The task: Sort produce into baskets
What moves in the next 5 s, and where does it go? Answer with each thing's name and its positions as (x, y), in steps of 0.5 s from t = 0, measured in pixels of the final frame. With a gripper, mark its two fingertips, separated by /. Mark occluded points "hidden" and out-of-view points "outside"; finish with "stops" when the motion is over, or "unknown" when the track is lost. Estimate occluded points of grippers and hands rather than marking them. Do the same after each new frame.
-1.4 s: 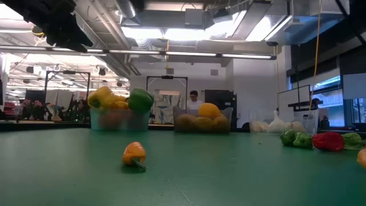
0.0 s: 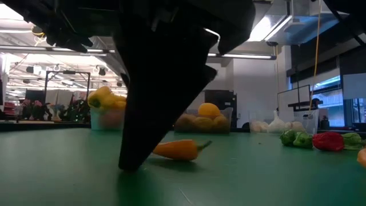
small orange pepper: (178, 150) (177, 150) (176, 150) (175, 151) (177, 151) (205, 152) (211, 152) stops
robot's right gripper: (134, 165)/(135, 151) (139, 167)/(154, 154) (142, 128)/(165, 118) (147, 105)/(172, 108) (162, 120)/(168, 114) (154, 160)/(165, 148) (142, 117)/(165, 111) (165, 119)/(191, 115) (224, 56)/(233, 61) (263, 9)/(277, 35) (198, 52)/(218, 81)

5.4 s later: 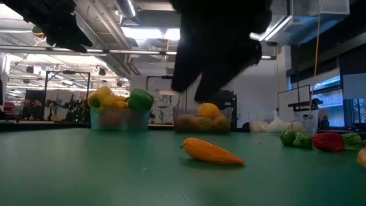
small orange pepper: (211, 152) (211, 152) (211, 152) (209, 149) (137, 86) (66, 22) hidden hidden hidden hidden hidden
robot's left gripper: (87, 52)/(92, 46) (89, 54)/(95, 48) (89, 57)/(95, 50) (94, 27)/(99, 15) outside outside outside outside outside outside outside
robot's right gripper: (178, 87)/(200, 99) (202, 137)/(222, 139) (193, 154)/(214, 157) (203, 157)/(206, 157) (131, 88)/(134, 89) (50, 4)/(52, 6) outside outside outside outside outside

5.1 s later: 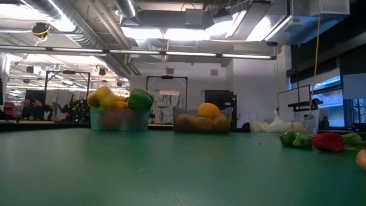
small green pepper: (351, 141) (351, 141) (351, 141) (351, 141) (351, 141) (342, 139) hidden hidden hidden hidden hidden
robot's right gripper: outside (361, 43)/(364, 51) outside outside outside outside (242, 46)/(243, 48) outside outside outside outside

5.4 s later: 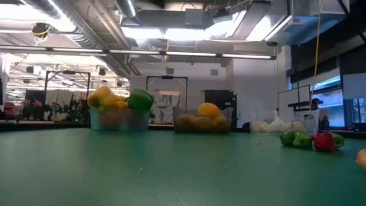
robot's right gripper: outside outside/(316, 23) outside/(360, 125) outside outside/(363, 153) (318, 97)/(311, 103) outside outside outside outside outside

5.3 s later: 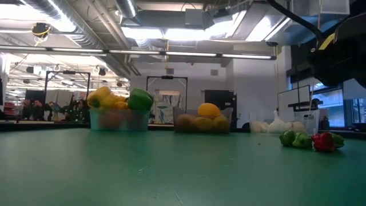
robot's right gripper: outside outside (158, 7)/(159, 8) outside outside outside outside outside/(270, 5) (319, 101)/(341, 105) (319, 130)/(343, 134) (323, 143)/(345, 143)

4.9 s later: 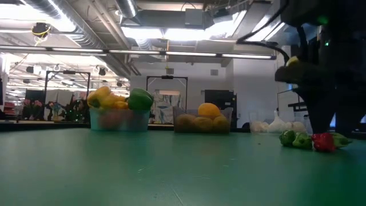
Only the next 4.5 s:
small green pepper: (337, 140) (328, 130) (318, 120) hidden hidden hidden hidden hidden hidden hidden
robot's right gripper: (318, 137)/(340, 138) (329, 150)/(346, 149) (330, 140)/(336, 140) (244, 68)/(250, 72) outside outside outside outside (221, 39)/(219, 45) (292, 80)/(301, 86)

